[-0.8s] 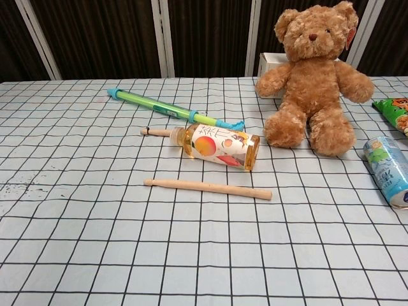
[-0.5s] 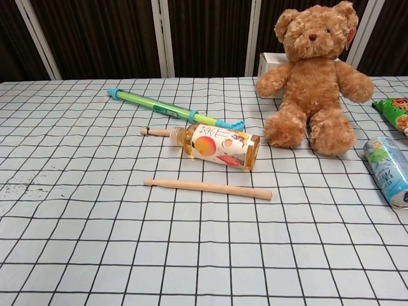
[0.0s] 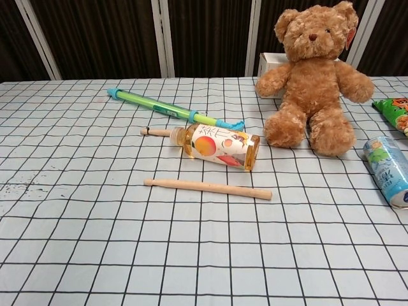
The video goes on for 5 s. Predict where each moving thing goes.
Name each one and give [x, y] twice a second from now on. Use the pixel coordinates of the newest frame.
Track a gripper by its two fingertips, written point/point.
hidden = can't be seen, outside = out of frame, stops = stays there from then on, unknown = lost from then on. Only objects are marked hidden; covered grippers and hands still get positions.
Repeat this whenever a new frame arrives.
black gripper with orange tip: outside outside outside [386, 101]/[391, 80] [357, 100]/[362, 78] [349, 95]/[354, 75] [356, 96]/[362, 78] [355, 91]/[359, 73] [362, 89]/[366, 75] [363, 85]/[366, 71] [361, 82]/[365, 68]

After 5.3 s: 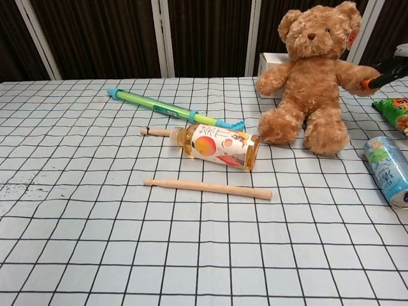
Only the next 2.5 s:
black gripper with orange tip: [363, 84]/[367, 70] [368, 82]/[371, 69] [366, 85]/[370, 71] [364, 92]/[368, 77] [380, 97]/[382, 81] outside

